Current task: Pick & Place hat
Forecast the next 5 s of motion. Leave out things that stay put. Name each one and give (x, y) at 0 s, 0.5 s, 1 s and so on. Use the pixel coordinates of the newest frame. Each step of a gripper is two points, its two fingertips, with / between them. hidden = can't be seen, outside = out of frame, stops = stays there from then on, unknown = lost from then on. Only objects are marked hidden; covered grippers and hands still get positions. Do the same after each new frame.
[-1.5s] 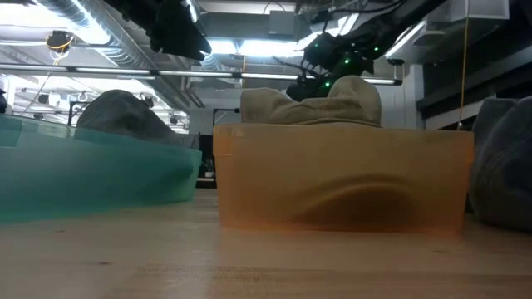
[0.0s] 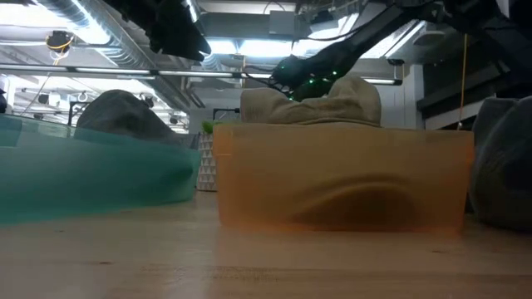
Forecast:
translucent orange bin: (343, 178) (343, 178) (343, 178) (343, 178) (343, 178) (343, 178) (335, 178) (306, 177) stops
beige cap: (320, 145) (320, 145) (320, 145) (320, 145) (320, 145) (320, 145) (316, 147) (300, 155) stops
robot's left gripper: (204, 59)/(211, 52) (203, 59)/(211, 53) (203, 60)/(210, 53) (203, 60)/(210, 54) (206, 59)/(212, 49) (206, 54)/(209, 35) (206, 50)/(208, 30) (203, 54)/(205, 35) stops
robot's right gripper: (254, 143)/(255, 143) (269, 132)/(269, 132) (261, 78)/(261, 78) (299, 6)/(298, 7) outside (415, 43)/(414, 44) (364, 134)/(364, 135) (311, 144)/(311, 144) (309, 173)/(309, 172) (344, 161)/(344, 161) (368, 144)/(368, 144)

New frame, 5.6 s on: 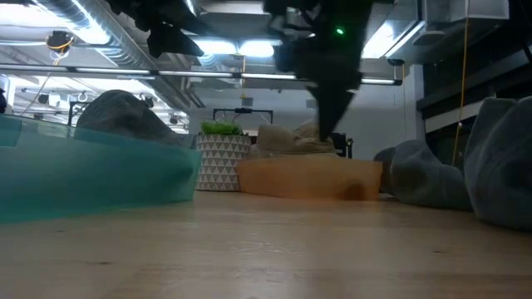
translucent green bin: (83, 169) (83, 169) (83, 169) (83, 169) (83, 169) (83, 169) (86, 169) (138, 172) (223, 176) (259, 178) (259, 178)
gray cap: (129, 143) (129, 143) (129, 143) (129, 143) (129, 143) (129, 144) (131, 146) (174, 152) (237, 154) (262, 154) (263, 153)
robot's left gripper: (203, 54)/(205, 35) (200, 58)/(201, 40) (199, 60)/(201, 44) (199, 61)/(203, 50) (176, 70)/(175, 61) (92, 96)/(79, 88) (46, 145)/(25, 151) (106, 174)/(90, 177) (200, 176)/(198, 176) (213, 156)/(216, 158) (228, 123)/(233, 123)
robot's right gripper: (323, 138)/(323, 138) (278, 149)/(279, 149) (320, 180)/(320, 180) (343, 171)/(343, 171) (341, 170)/(341, 170) (343, 148)/(343, 148) (359, 138)/(358, 138) (361, 129)/(361, 129) (354, 122)/(354, 123) (329, 95)/(329, 98) (333, 20)/(331, 55)

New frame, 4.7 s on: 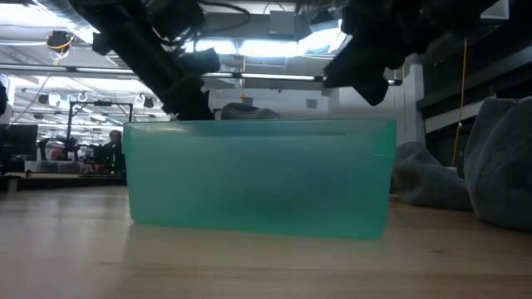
gray cap: (515, 164) (515, 164) (515, 164) (515, 164) (511, 168) (486, 169) (454, 87) (421, 46) (387, 33) (354, 19) (332, 20)
robot's left gripper: (217, 138)/(222, 140) (229, 122)/(233, 123) (230, 123)/(233, 122) (231, 122)/(232, 123) (230, 123)/(230, 125) (229, 124)/(229, 126) (232, 121)/(233, 122) (234, 76)/(236, 72) outside outside outside
robot's right gripper: (323, 73)/(322, 83) outside/(345, 5) outside outside (530, 137)/outside outside outside outside outside outside outside

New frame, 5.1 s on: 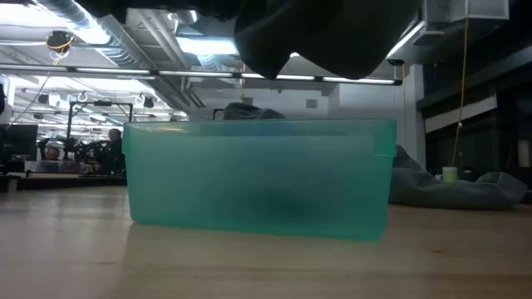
gray cap: (328, 21) (324, 19) (315, 19) (298, 24) (271, 39) (244, 54) (243, 64) (258, 71) (259, 76) (264, 90) (269, 108)
robot's left gripper: outside outside outside outside outside outside outside outside outside (244, 19)/(242, 18) (263, 58)/(261, 56)
robot's right gripper: outside outside outside outside (389, 13)/(385, 16) (400, 19)/(397, 19) (400, 19)/(398, 19) (398, 19)/(396, 18) stops

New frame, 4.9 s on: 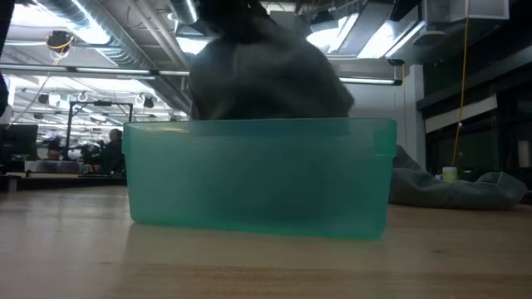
gray cap: (269, 103) (270, 128) (271, 133) (270, 140) (270, 141) (269, 146) (269, 145) (269, 145) (269, 145) (267, 147) (272, 144)
robot's left gripper: (257, 44)/(255, 43) (285, 76)/(283, 74) (289, 95)/(280, 82) (292, 78)/(286, 70) (262, 73)/(255, 63) (273, 105)/(272, 102) (274, 87)/(271, 83) (247, 80)/(239, 67) (235, 89)/(228, 75) (223, 111)/(215, 99) (231, 109)/(223, 96)
robot's right gripper: (396, 18)/(394, 17) (395, 18)/(394, 17) (396, 18)/(395, 17) (396, 19)/(395, 18) (410, 41)/(407, 38) (422, 59)/(420, 59) (420, 95)/(419, 96) (425, 119)/(428, 121) (434, 142)/(437, 144) (445, 173)/(444, 170) (446, 200)/(442, 193)

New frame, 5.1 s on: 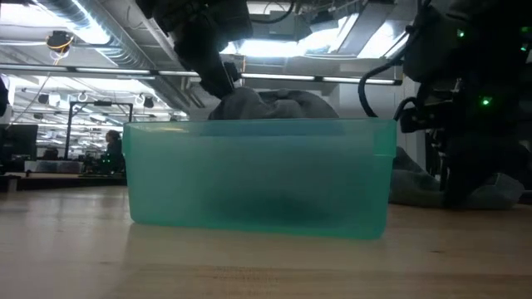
gray cap: (447, 179) (448, 179) (449, 155) (416, 124) (382, 93) (378, 82) (378, 80) (387, 86) (378, 90) (355, 77) (327, 85)
robot's left gripper: (235, 106)/(227, 93) (250, 92)/(243, 78) (259, 37)/(251, 20) (296, 5)/outside (325, 15)/(317, 24) (350, 12)/(347, 26) outside/(352, 6) (353, 5)/(353, 5) (339, 37)/(339, 38) (323, 25)/(324, 25) (310, 29)/(311, 29)
robot's right gripper: (446, 205)/(443, 197) (444, 205)/(444, 205) (426, 129)/(426, 129) (402, 36)/(402, 37) (371, 9)/(370, 10) outside outside outside outside outside/(402, 7) (379, 23)/(381, 31)

